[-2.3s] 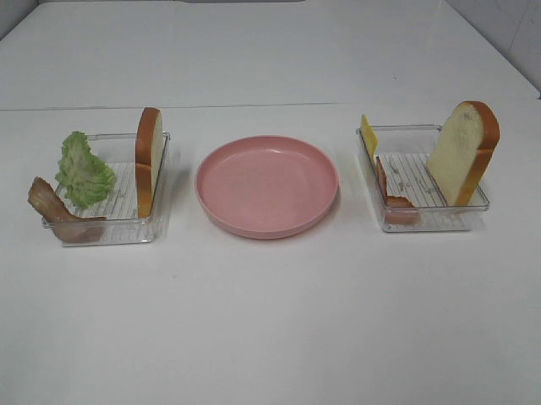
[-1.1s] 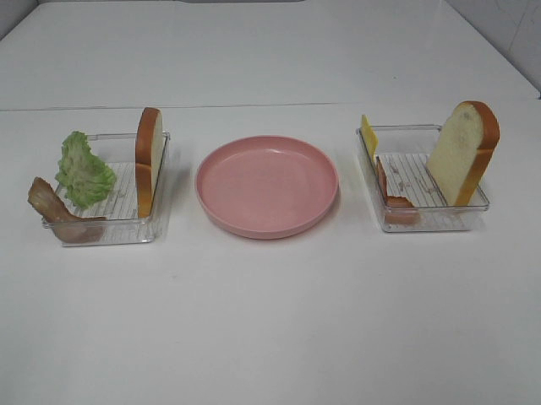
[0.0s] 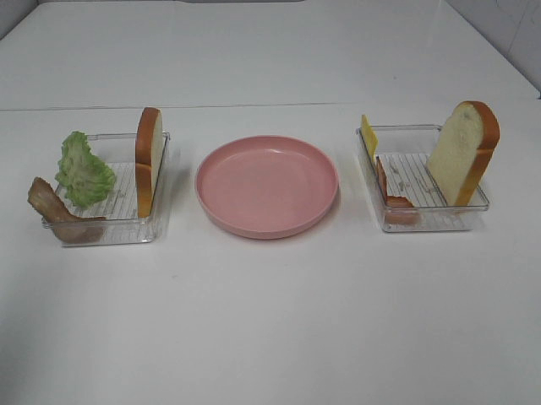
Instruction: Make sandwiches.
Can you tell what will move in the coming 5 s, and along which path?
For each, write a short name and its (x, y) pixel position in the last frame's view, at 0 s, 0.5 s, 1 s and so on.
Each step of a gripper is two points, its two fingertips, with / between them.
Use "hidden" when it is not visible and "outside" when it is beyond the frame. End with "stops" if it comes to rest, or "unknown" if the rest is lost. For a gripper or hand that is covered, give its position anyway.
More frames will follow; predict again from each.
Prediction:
white bread slice: (149, 162) (149, 162) (149, 162) (149, 162) (149, 162) (148, 154) (162, 114) (223, 96) (274, 134) (286, 154) (285, 158)
left gripper: outside (0, 64)/(19, 61) (62, 80)/(111, 80) (103, 101)/(165, 103) (110, 128)/(168, 133) (124, 130)/(160, 136) (147, 87)/(165, 89) (199, 69)/(217, 69) (245, 110)/(264, 108) (259, 131)/(278, 127) (254, 138)/(287, 128)

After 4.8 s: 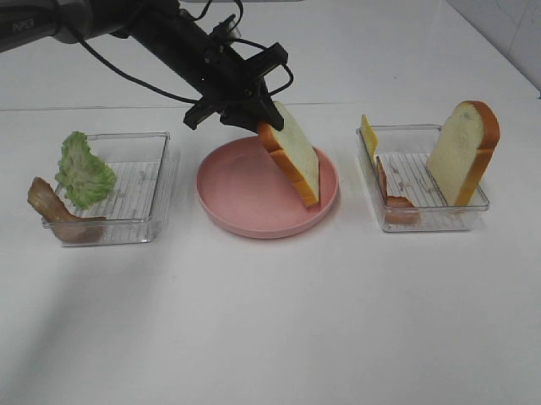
white bread slice: (289, 154) (279, 164) (264, 181) (261, 185) stops
left gripper: (263, 132)/(281, 128) (242, 145)/(295, 128) (216, 153)/(274, 143) (177, 111)/(238, 112) (110, 52)/(174, 54) (42, 58)/(109, 58) (21, 122)/(83, 123) (31, 151)/(86, 152) (50, 155)/(92, 155) (59, 153)/(85, 154) (65, 153)/(79, 154)

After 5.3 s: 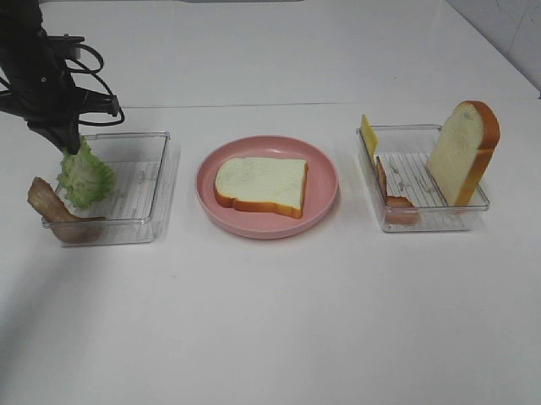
green lettuce leaf: (85, 172) (153, 127) (220, 83) (296, 143) (295, 164) (277, 173) (269, 177) stops
left gripper: (68, 153)/(75, 154) (138, 108)/(145, 108) (208, 63)/(214, 62) (288, 125)/(294, 121) (280, 147)/(285, 144) (246, 156)/(274, 151) (206, 131)/(258, 129) (142, 85)/(196, 92) (67, 80)/(122, 88) (14, 141)/(59, 143) (4, 195)/(46, 196)

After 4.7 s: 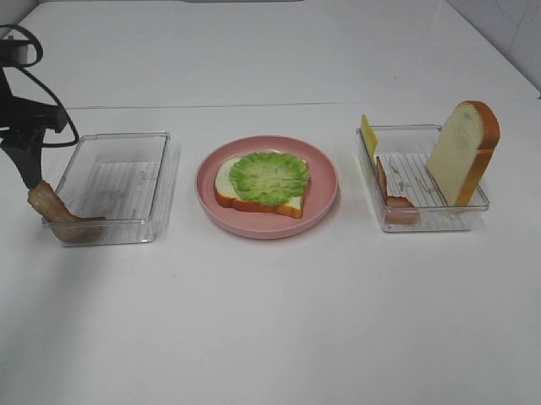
brown bacon strip: (63, 214) (63, 214) (63, 214) (63, 215) (64, 215) (113, 176) (179, 125) (267, 147) (293, 159) (265, 171) (256, 182)
left gripper: (0, 187)/(33, 188) (8, 202)/(58, 203) (20, 202)/(62, 203) (31, 202)/(57, 202) (41, 202)/(49, 202) (100, 160)/(105, 158) (178, 105)/(183, 100) (267, 127)/(272, 123) (281, 143)/(287, 138) (239, 146)/(266, 132) (181, 130)/(229, 106)

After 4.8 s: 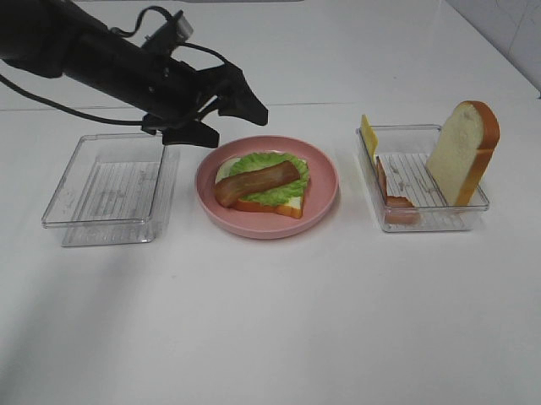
left gripper: (217, 145)/(266, 122) (132, 111)/(180, 84) outside outside outside outside outside outside outside outside outside
right gripper: outside outside outside outside outside outside outside (535, 142)/(539, 148) (487, 122)/(539, 124) (388, 137)/(444, 136) (370, 157)/(414, 156)

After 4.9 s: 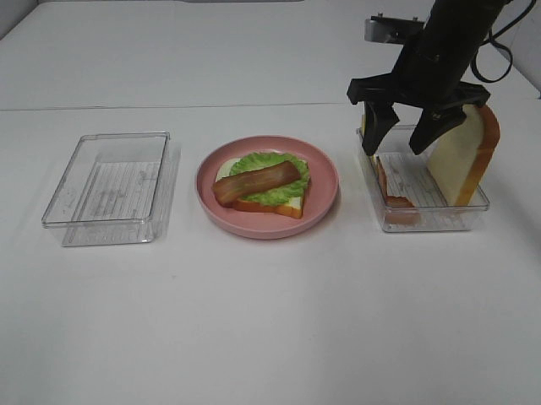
pinkish bacon strip: (393, 196) (394, 196) (395, 195) (391, 168) (322, 109) (263, 100) (232, 129) (236, 152) (255, 168) stops
right gripper: (369, 154)/(416, 154) (376, 171)/(404, 170) (384, 176)/(395, 176) (388, 147)/(393, 147) (327, 79)/(332, 84) (270, 66)/(274, 72) (235, 93)/(239, 99) (250, 135)/(254, 140) (278, 149)/(292, 156) (284, 129)/(325, 142) (319, 102)/(370, 107)

